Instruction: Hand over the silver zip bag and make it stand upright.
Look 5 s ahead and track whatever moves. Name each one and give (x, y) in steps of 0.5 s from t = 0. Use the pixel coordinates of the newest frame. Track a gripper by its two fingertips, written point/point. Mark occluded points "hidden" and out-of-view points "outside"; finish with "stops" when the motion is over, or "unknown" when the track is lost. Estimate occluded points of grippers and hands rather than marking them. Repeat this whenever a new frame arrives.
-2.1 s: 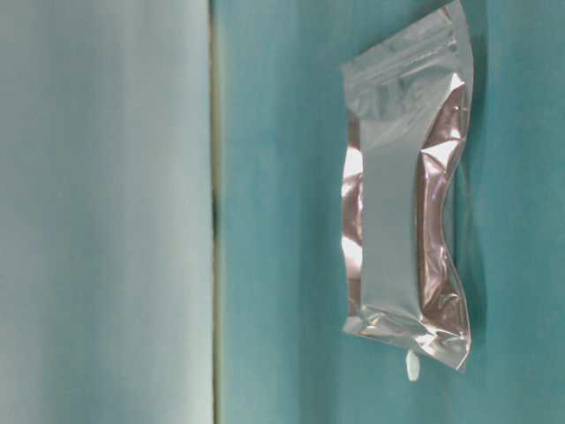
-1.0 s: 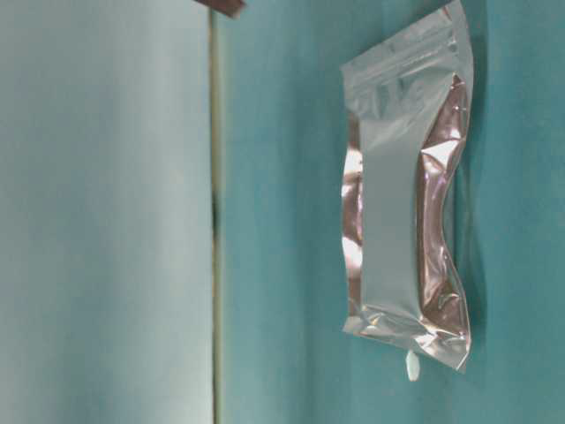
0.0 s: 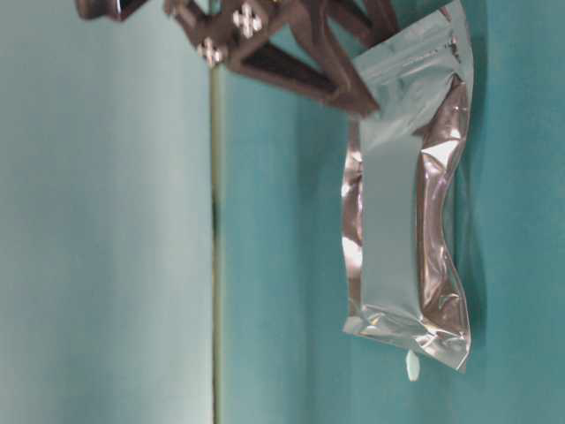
silver zip bag: (403, 196) (407, 212) (403, 217) (388, 215) (341, 195) (274, 167) (213, 156) (223, 173) (245, 184) (251, 191) (252, 194)
left gripper: (373, 111)/(408, 72) (375, 147)/(400, 87) (400, 116)/(404, 112) (364, 116)/(369, 112) (263, 124)/(266, 120) (177, 129)/(178, 126) (117, 152)/(117, 150) (129, 180)/(127, 179) (154, 195)/(153, 193) (162, 203)/(161, 201) (167, 210)/(165, 208)

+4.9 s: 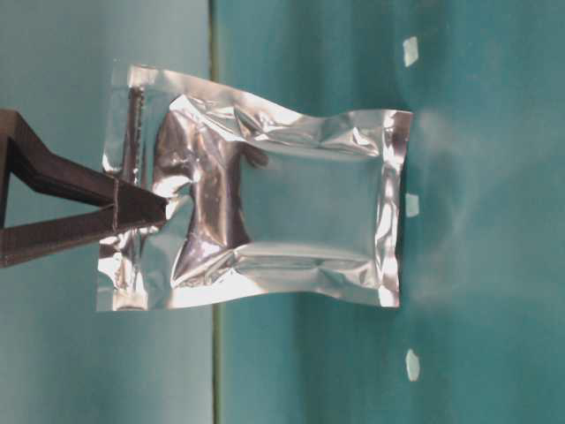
left gripper: (167, 209)/(165, 208) (168, 211)/(166, 209) (169, 216)/(167, 214) (170, 218)/(169, 216) (176, 215)/(174, 213) (178, 214)/(177, 212) (178, 214)/(177, 212) (157, 204)/(154, 194) (81, 161)/(87, 135) (34, 132)/(45, 98) outside
right gripper: outside (237, 403)/(218, 382) (312, 286)/(282, 280) (338, 193)/(304, 200) (357, 191)/(318, 198) (356, 190)/(332, 196) (352, 190)/(338, 194) stops

